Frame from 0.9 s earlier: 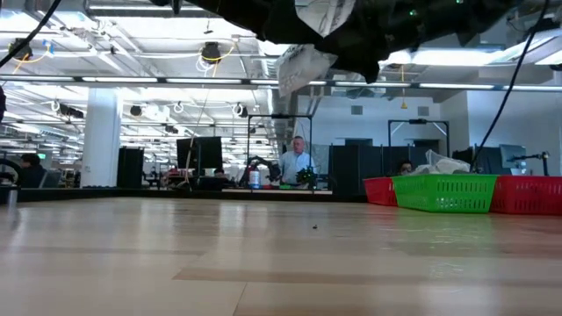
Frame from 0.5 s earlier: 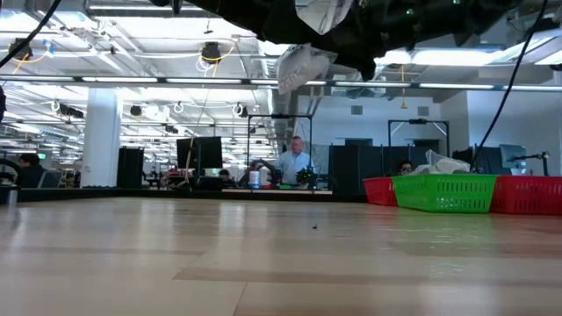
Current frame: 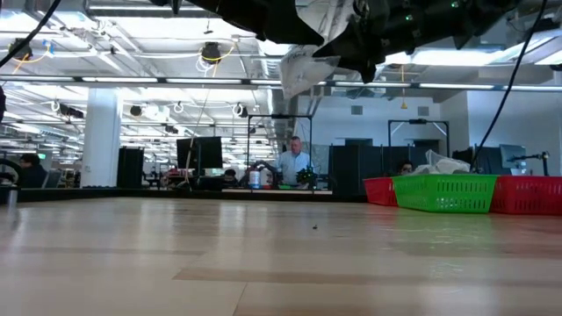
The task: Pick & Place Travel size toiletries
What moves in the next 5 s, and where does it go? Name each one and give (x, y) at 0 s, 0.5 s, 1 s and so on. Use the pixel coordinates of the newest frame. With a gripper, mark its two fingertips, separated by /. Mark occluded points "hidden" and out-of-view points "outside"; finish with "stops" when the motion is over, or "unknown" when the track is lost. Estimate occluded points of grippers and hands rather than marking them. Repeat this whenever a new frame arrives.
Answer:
clear plastic toiletry bag: (316, 49) (336, 58) (387, 78) (436, 105) (451, 127) (451, 144) (453, 150) (456, 159) (456, 164) (453, 167) (451, 167)
robot's left gripper: (320, 40)/(320, 40) (295, 35)/(299, 36) (274, 50)/(277, 49) (272, 59)/(274, 58) stops
robot's right gripper: (312, 60)/(312, 60) (324, 60)/(324, 60) (385, 73)/(385, 73) (440, 100)/(440, 100) (451, 119)/(451, 119) (449, 138)/(449, 138) (450, 138)/(450, 138) (457, 150)/(457, 150) (452, 155)/(452, 155) (444, 161)/(444, 161) (440, 161)/(444, 158)

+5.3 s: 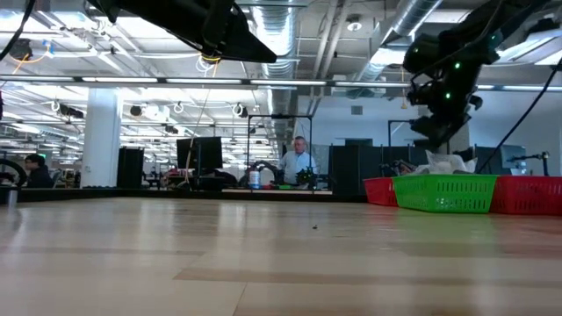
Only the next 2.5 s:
robot's left gripper: (272, 59)/(275, 59) (272, 61)/(274, 60) (219, 50)/(220, 47) (186, 55)/(186, 52) (169, 59)/(168, 55) (157, 69)/(154, 65)
robot's right gripper: (435, 152)/(442, 146) (396, 113)/(405, 112) (360, 40)/(364, 46) (359, 44)/(363, 51) (371, 64)/(374, 71) (389, 67)/(390, 75)

